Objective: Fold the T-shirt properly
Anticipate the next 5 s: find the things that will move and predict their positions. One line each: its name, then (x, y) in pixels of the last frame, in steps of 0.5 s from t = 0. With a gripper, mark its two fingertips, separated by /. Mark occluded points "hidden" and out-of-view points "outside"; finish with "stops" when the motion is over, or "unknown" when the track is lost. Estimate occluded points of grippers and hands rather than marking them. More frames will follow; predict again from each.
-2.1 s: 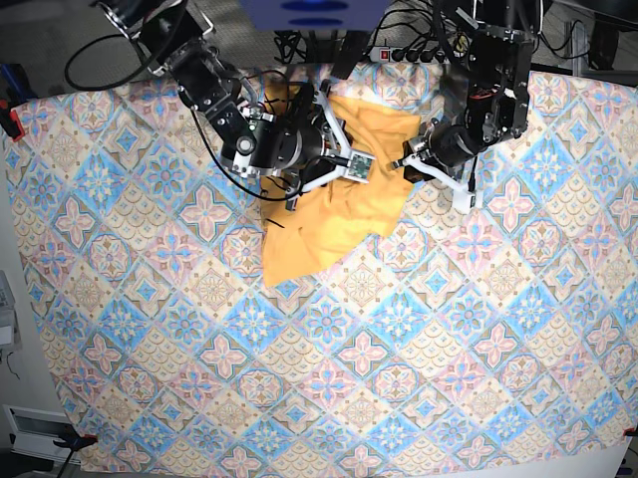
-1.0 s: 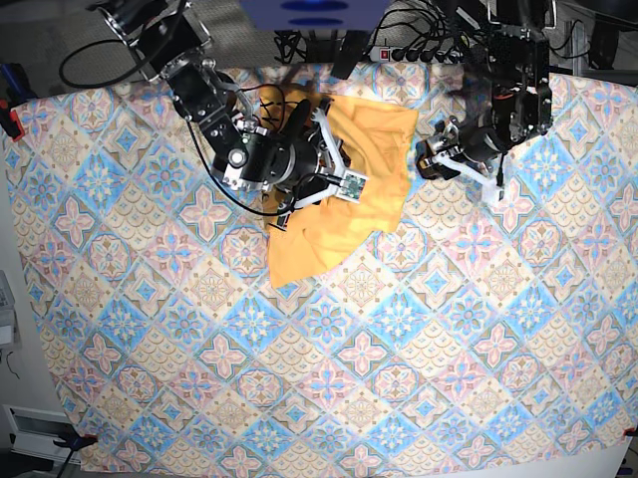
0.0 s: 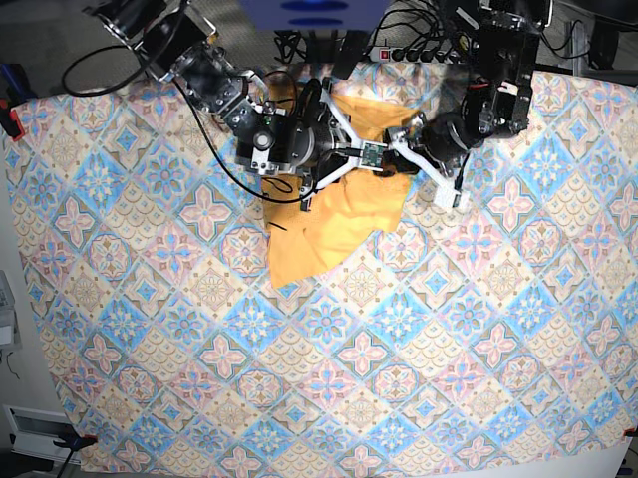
robot's left gripper: (389, 153)/(367, 152) (416, 106)/(394, 103) (438, 113)/(416, 109) (434, 130)/(411, 128) (375, 127)/(352, 120) (386, 137)/(364, 133) (387, 137)/(366, 134) (383, 134)/(361, 129) (389, 131)/(367, 126) stops
robot's right gripper: (335, 145)/(331, 159) (337, 155)/(333, 169) (305, 178)/(299, 190) (290, 180)/(282, 191) (294, 224)/(285, 233) (305, 223)/(294, 235) (326, 233)/(315, 249) (306, 245)/(298, 256) (340, 214)/(334, 231) (353, 186)/(349, 202) (328, 222)/(327, 223)

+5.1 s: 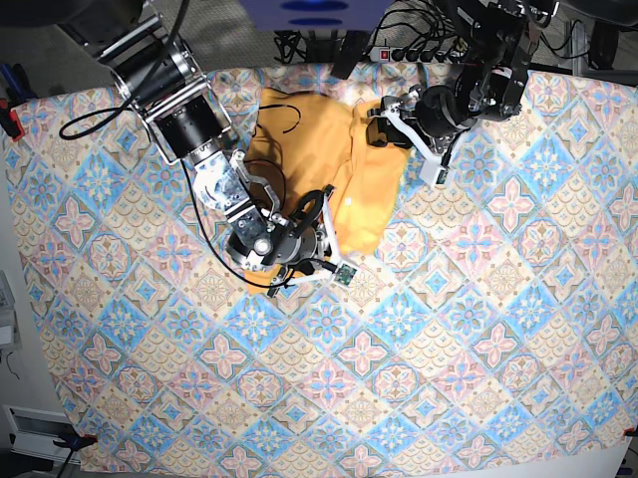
yellow T-shirt: (318, 185) (307, 194) (305, 196) (306, 199) stops
robot's left gripper: (390, 131)/(367, 127) (413, 151)/(390, 148) (418, 157)/(396, 155) (409, 154)/(385, 150) (390, 146)/(367, 140) (339, 126)/(318, 117) (357, 146)/(342, 141) (410, 153)/(394, 151) (380, 141)/(363, 138) (366, 173)/(350, 170) (418, 177)/(402, 176)
robot's right gripper: (316, 239)/(316, 241) (273, 255)/(272, 256) (317, 253)/(314, 256) (307, 267)/(296, 279) (275, 259)/(263, 270) (243, 247)/(239, 251) (244, 251)/(241, 254) (251, 252)/(247, 255) (250, 244)/(247, 247) stops

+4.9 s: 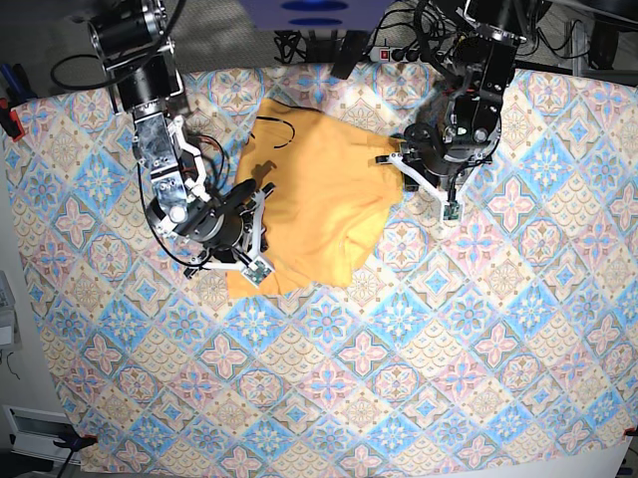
yellow T-shirt: (308, 202) (308, 202) (309, 202) (296, 209) (287, 219) (287, 219) (287, 219) (282, 223) (274, 229) (240, 250) (187, 273)
robot's left gripper: (422, 178)/(406, 177) (391, 148)/(374, 145) (365, 117)/(354, 114) (378, 167)/(368, 164) (369, 217)/(360, 215) (390, 225)/(379, 222) (465, 167)/(455, 167) (464, 117)/(453, 117) stops
robot's right gripper: (253, 240)/(250, 243) (241, 279)/(237, 282) (239, 249)/(235, 251) (219, 218)/(216, 221) (226, 194)/(223, 197) (221, 209)/(218, 211) (340, 174)/(338, 178) (375, 176)/(372, 180) (365, 172)/(362, 175) (310, 218)/(308, 221) (251, 246)/(248, 248)

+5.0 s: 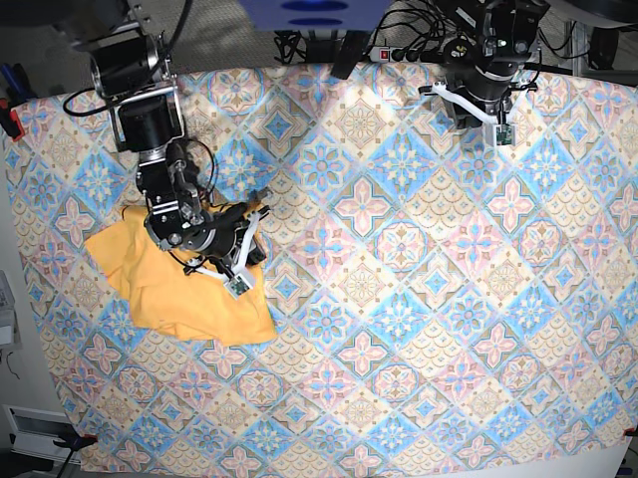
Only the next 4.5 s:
robot's left gripper: (462, 114)/(451, 114) (462, 115)/(451, 115) (458, 91)/(447, 91) (444, 50)/(435, 50) (423, 20)/(413, 20) outside outside outside (422, 27)/(421, 27) (426, 30)/(425, 30)
robot's right gripper: (251, 246)/(248, 248) (245, 246)/(242, 248) (205, 183)/(201, 185) (162, 85)/(162, 85) (153, 17)/(153, 17) outside outside outside (244, 15)/(244, 15) (261, 26)/(261, 26)

